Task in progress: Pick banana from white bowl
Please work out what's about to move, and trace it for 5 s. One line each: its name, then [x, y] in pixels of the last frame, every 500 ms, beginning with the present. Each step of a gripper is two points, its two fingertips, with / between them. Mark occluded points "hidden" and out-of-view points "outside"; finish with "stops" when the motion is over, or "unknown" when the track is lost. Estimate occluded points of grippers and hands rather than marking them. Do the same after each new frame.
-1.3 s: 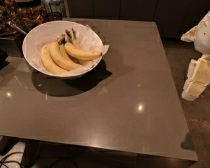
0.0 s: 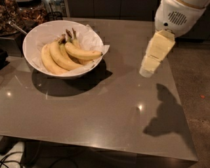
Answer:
robot gripper: [145, 75]/[159, 35] [126, 68]/[141, 31] [111, 63]/[125, 27] [93, 56]/[107, 24] [82, 50]/[96, 22] [77, 47]/[93, 24] [72, 45]/[91, 26] [70, 43]/[86, 30] [69, 47]/[84, 36] [69, 52]/[84, 41] [71, 57]/[84, 46]

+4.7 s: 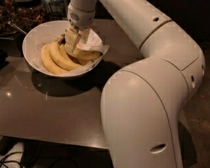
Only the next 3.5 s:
yellow banana: [80, 52] [80, 52] [80, 52] [81, 49] [83, 46] [84, 43] [88, 42] [91, 43]
robot gripper: [70, 54]/[84, 43] [71, 58]/[84, 48] [74, 60]/[83, 51] [75, 56]/[82, 48] [77, 53]/[83, 45] [79, 52]/[85, 42] [84, 53]/[89, 42] [88, 54]/[93, 43]

